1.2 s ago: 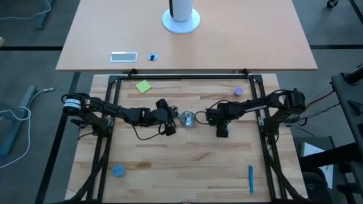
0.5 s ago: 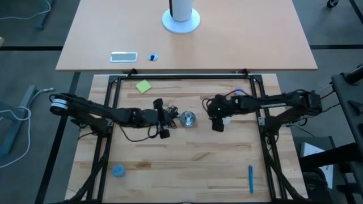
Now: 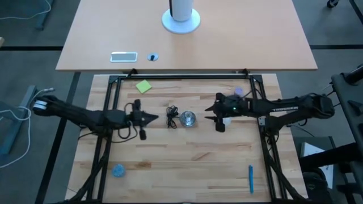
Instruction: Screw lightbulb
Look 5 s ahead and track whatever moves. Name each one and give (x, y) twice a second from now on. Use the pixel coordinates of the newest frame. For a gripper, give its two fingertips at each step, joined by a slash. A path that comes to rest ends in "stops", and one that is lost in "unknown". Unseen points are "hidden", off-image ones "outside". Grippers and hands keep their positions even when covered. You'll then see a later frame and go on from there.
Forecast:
robot's left gripper: (159, 117)/(159, 117) (147, 116)/(147, 116) (144, 114)/(144, 114) (147, 117)/(147, 117) (149, 119)/(149, 119) (150, 121)/(150, 121) (151, 122)/(151, 122) stops
robot's right gripper: (205, 117)/(205, 111) (213, 112)/(214, 108) (224, 110)/(225, 108) (240, 107)/(240, 107) (232, 114)/(232, 114) (227, 120)/(227, 120) stops

